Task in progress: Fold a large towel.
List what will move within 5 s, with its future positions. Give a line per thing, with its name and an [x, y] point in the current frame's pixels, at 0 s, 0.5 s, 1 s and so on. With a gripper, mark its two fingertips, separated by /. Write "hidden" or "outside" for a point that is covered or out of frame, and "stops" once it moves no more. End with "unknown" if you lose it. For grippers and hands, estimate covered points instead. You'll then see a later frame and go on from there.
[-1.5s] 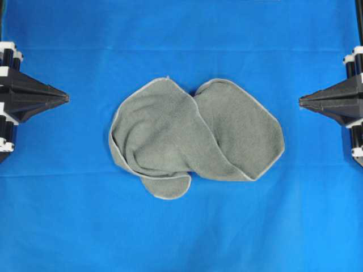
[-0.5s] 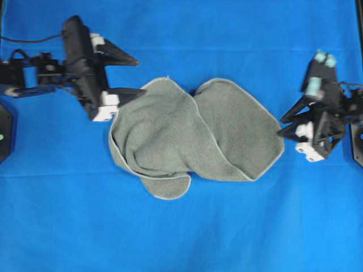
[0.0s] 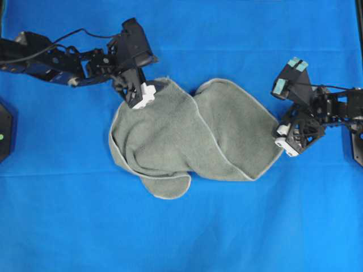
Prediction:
grey-green towel: [195, 135] [192, 132] [190, 129] [179, 98] [164, 61] [174, 77] [203, 112] [167, 125] [173, 74] [184, 89] [183, 100]
robot's left gripper: [160, 57]/[172, 87] [163, 83]/[165, 92] [158, 67]/[159, 72] [117, 16]/[118, 22] outside outside outside outside outside [88, 58]/[90, 63] [99, 137]/[100, 141]
robot's right gripper: [269, 140]/[285, 116] [269, 133]/[274, 125] [268, 123]/[274, 114] [291, 57]/[298, 45] outside outside outside outside outside [275, 15]/[283, 11] [289, 94]/[298, 90]

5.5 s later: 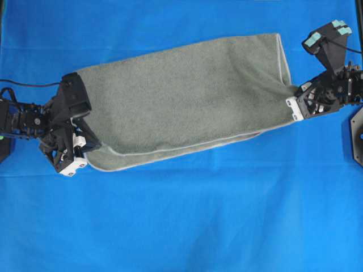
grey-green towel: [183, 100] [183, 100] [183, 100] [183, 100] [183, 100] [183, 100] [178, 89] [179, 55] [188, 101] [202, 116] [253, 130]
robot's left gripper: [102, 141]/[104, 148] [91, 129]/[99, 159] [81, 78]/[91, 109] [74, 63]/[88, 92] [74, 61]/[89, 85] [78, 76]/[80, 80] [68, 60]/[70, 65] [50, 61]/[52, 66] [113, 158]/[112, 165] [200, 243]/[199, 251] [270, 254]/[269, 263]
robot's right gripper: [292, 97]/[301, 92] [277, 101]/[305, 84] [274, 56]/[297, 21] [260, 49]/[274, 15] [258, 54]/[269, 24] [267, 49]/[271, 39] [277, 37]/[281, 25] [301, 35]/[307, 21] [265, 5]/outside outside outside

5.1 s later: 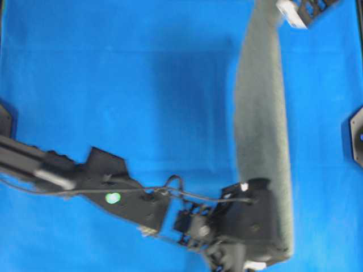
grey-green towel: [264, 133] [266, 139] [244, 135] [222, 130] [202, 131] [202, 131] [202, 131] [202, 131] [202, 131] [202, 131] [202, 101]
robot's left gripper: [287, 262]/[287, 270] [246, 264]/[247, 271] [172, 224]/[172, 229] [173, 193]/[175, 214] [151, 178]/[153, 217] [148, 104]/[148, 145] [148, 25]/[158, 65] outside/[177, 20] [172, 6]/[185, 27] [174, 22]/[176, 26] outside
robot's right gripper: outside [248, 9]/outside [194, 18]/[197, 6] [186, 31]/outside [184, 44]/[192, 8] [226, 62]/[236, 23] [256, 59]/[270, 23] [242, 38]/[261, 13] [245, 44]/[263, 23] [250, 35]/[257, 27] outside

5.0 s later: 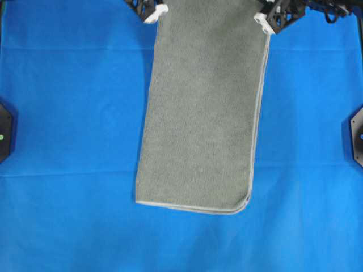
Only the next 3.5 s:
grey-green towel: [202, 101] [199, 135] [197, 149] [196, 154] stops
robot's left gripper: outside [149, 64]/[150, 69] [142, 158]/[142, 164] [139, 185]/[138, 191] [141, 174]/[134, 207] [123, 158]/[111, 196] [55, 91]/[47, 135] [31, 75]/[28, 116]
robot's right gripper: outside [248, 73]/[252, 61] [239, 162]/[241, 149] [232, 188]/[232, 175] [228, 212]/[228, 175] [236, 207]/[233, 164] [303, 140]/[303, 89] [328, 95]/[338, 52]

